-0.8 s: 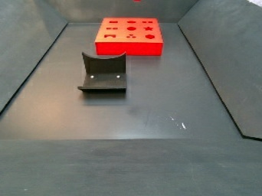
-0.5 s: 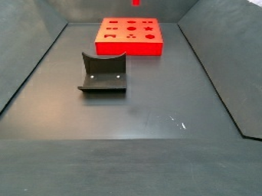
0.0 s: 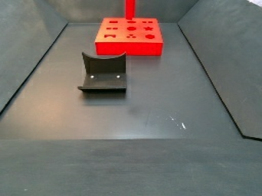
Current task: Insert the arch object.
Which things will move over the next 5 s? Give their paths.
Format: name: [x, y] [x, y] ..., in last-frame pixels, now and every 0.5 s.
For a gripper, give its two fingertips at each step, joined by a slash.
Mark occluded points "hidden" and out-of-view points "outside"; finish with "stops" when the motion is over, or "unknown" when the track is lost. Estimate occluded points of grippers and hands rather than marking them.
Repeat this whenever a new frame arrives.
red arch peg: [130, 1] [129, 1] [128, 1] [124, 6] [115, 9] [110, 11] [107, 14] [108, 18] [107, 19] [107, 22] [108, 26]
robot gripper: outside outside outside outside outside outside outside outside [104, 5]/[105, 3] [105, 9]/[106, 6] [106, 14]/[107, 11]

